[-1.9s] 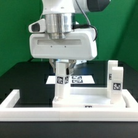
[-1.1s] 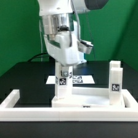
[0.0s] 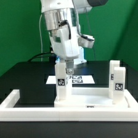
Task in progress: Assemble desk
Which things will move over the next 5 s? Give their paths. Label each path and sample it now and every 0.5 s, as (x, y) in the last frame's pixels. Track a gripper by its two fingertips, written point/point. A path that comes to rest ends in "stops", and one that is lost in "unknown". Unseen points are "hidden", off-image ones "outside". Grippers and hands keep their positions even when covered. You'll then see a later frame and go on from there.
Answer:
white desk leg: (62, 82) (62, 82) (63, 82) (66, 83) (65, 84) (65, 84) (65, 85) (65, 85) (64, 85) (63, 85) (63, 85)
robot gripper: (63, 69)/(70, 74) (55, 71)/(76, 72) (54, 71)/(75, 70) (58, 71)/(69, 71) (59, 71)/(67, 72) (60, 71)/(65, 73) (57, 73)/(69, 74) (52, 76)/(75, 74) (54, 76)/(71, 76) (59, 75)/(63, 77) (60, 75)/(61, 78)

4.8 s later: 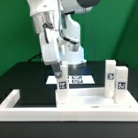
white desk leg: (62, 85) (63, 85) (63, 85) (64, 85) (64, 85) (64, 85) (64, 86) stops
white desk top with attached legs: (91, 97) (91, 97) (91, 97) (91, 97) (92, 97) (93, 98) (94, 99) stops
robot gripper: (61, 75)/(59, 78) (58, 76)/(65, 78) (55, 78)/(71, 78) (53, 79)/(75, 78) (57, 77)/(69, 78) (62, 77)/(65, 80) (66, 78)/(64, 82) (64, 78)/(68, 84) (57, 80)/(75, 82) (58, 80)/(75, 81) (60, 80)/(71, 83)

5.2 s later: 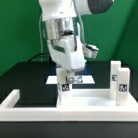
robot gripper: (60, 80)/(70, 83) (70, 80)/(68, 86) (65, 80)/(73, 84) (58, 79)/(79, 82) (57, 79)/(76, 80) (59, 79)/(69, 81) (61, 79)/(70, 82) (63, 79)/(70, 83) (61, 79)/(72, 83) (55, 79)/(76, 80) (58, 78)/(71, 79)

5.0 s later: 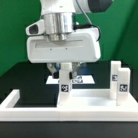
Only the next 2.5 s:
robot gripper: (58, 78)/(71, 79) (58, 78)/(66, 80) (62, 78)/(60, 81) (68, 73)/(61, 76) (73, 64)/(66, 67) (79, 56)/(71, 59)

